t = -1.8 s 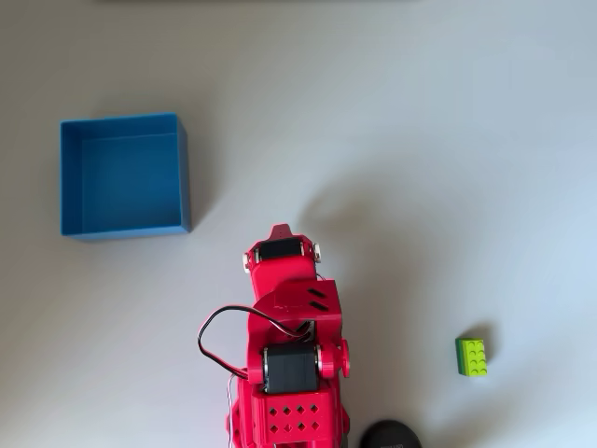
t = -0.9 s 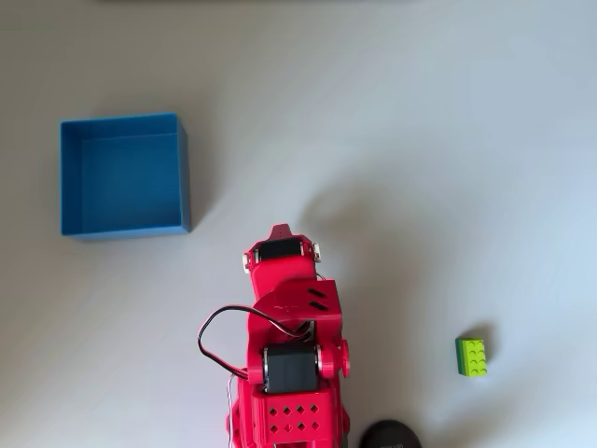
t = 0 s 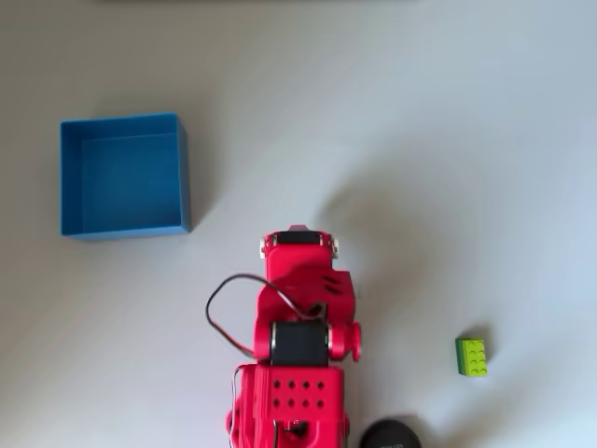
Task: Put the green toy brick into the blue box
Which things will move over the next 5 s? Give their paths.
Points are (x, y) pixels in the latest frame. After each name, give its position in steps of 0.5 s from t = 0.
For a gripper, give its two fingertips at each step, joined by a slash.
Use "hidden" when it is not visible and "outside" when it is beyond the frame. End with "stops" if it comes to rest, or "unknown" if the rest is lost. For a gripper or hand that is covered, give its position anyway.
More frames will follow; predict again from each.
green toy brick: (471, 357) (471, 357) hidden hidden hidden hidden (471, 357) (462, 351) (454, 346) (449, 343) hidden
red robot gripper: (298, 226)/(298, 234) (334, 226)/(332, 235) (376, 249)/(365, 262) (417, 272)/(399, 288) (459, 295)/(432, 315) (483, 322)/(447, 339) (499, 350)/(460, 362) (486, 345)/(453, 357) (473, 339)/(446, 351) (430, 294)/(411, 309) (340, 190)/(334, 211)

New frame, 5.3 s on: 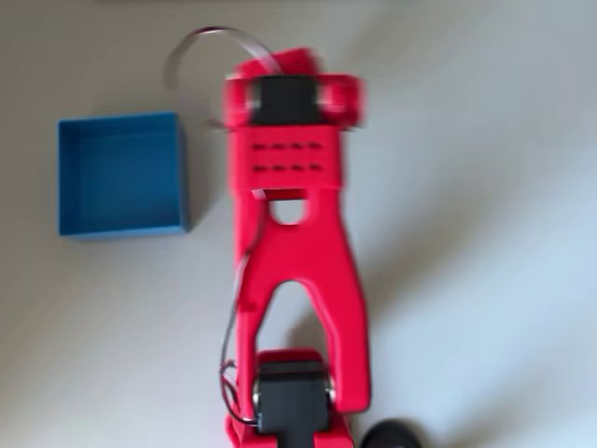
red robot gripper: (281, 120)/(283, 146) (156, 140)/(168, 163) (107, 168)/(123, 188) (107, 162)/(122, 181) (101, 152)/(120, 174) (92, 144)/(118, 175) (107, 152)/(131, 183) (208, 183)/(219, 201) (282, 207)/(283, 215) (282, 212)/(283, 220) (281, 217)/(282, 224)

